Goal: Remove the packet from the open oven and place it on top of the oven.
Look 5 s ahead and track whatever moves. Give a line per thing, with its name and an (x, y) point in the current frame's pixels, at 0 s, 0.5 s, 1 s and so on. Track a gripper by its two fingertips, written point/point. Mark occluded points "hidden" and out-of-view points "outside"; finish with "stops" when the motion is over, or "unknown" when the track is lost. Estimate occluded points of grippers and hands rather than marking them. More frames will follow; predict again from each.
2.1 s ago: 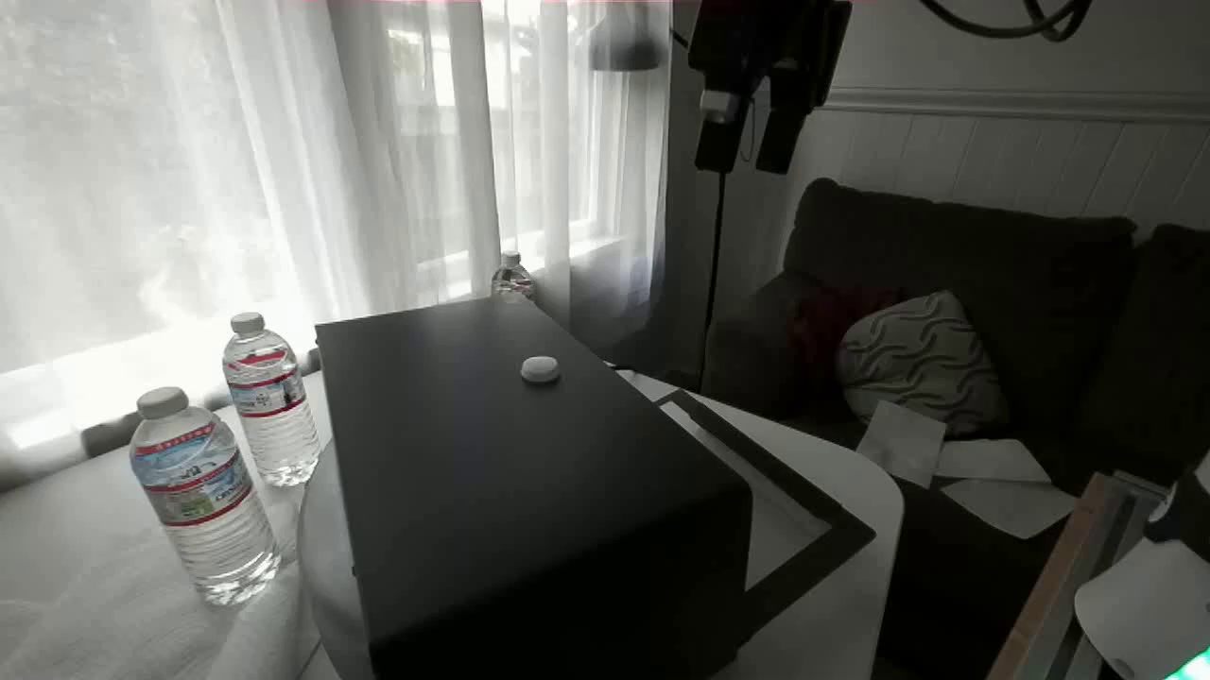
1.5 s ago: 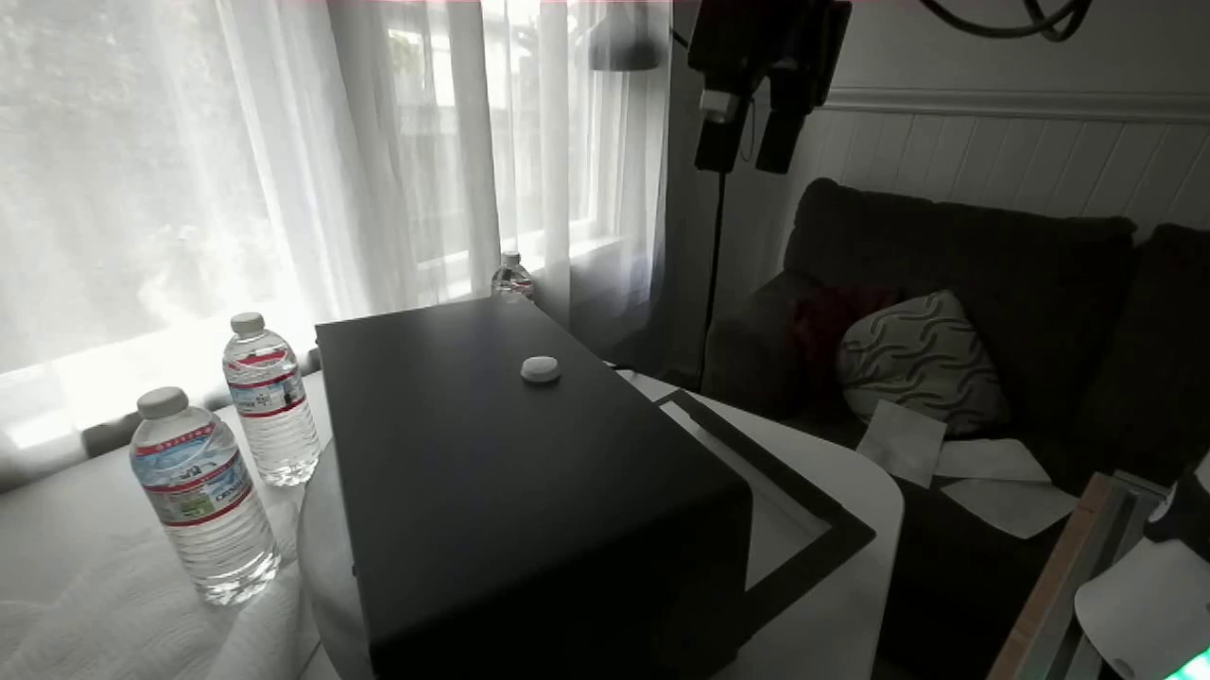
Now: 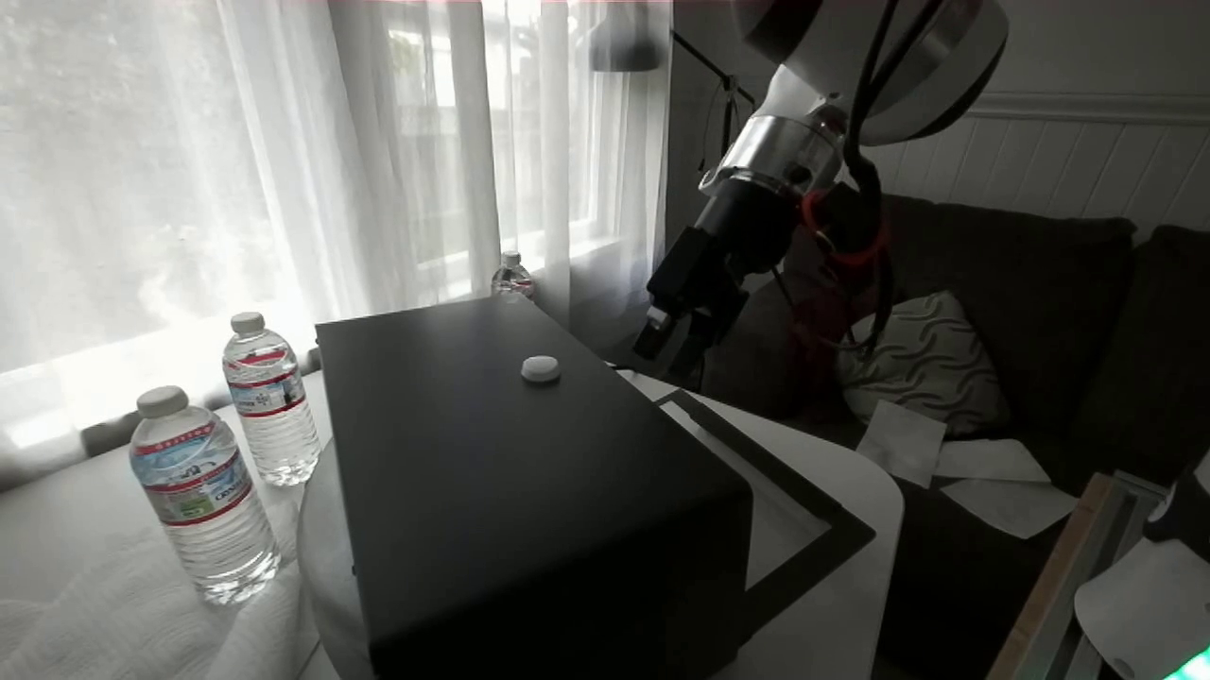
gripper: (679, 376)/(646, 359) (681, 385)/(650, 370) (680, 393)/(652, 372) (653, 421)/(631, 398) (609, 433)/(597, 418) (587, 435)/(575, 419) (575, 438)/(564, 422) (572, 453)/(560, 434) (565, 445)/(565, 445) (597, 430)/(597, 430) (698, 436)/(698, 435)

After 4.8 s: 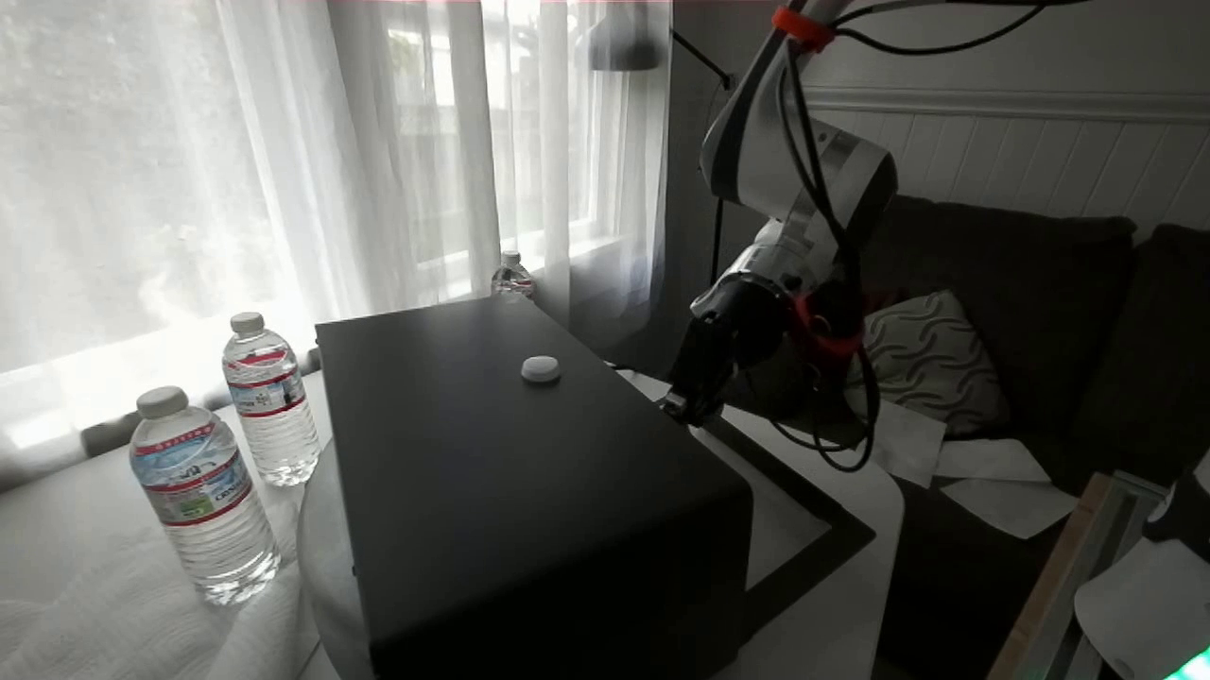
orange and silver packet: hidden (726, 450) (704, 341) (670, 247) (611, 212) (529, 242) (458, 273) (418, 303) (419, 322) (439, 328) (441, 329)
gripper: (664, 445)/(663, 445) (731, 395)/(731, 395) (730, 267)/(730, 267) (718, 174)/(718, 173) (656, 118)/(657, 117) (561, 121)/(561, 120) (486, 200)/(486, 199) (457, 249)/(457, 248) (482, 268)/(482, 267) (521, 299)/(514, 284) (588, 264)/(567, 224)

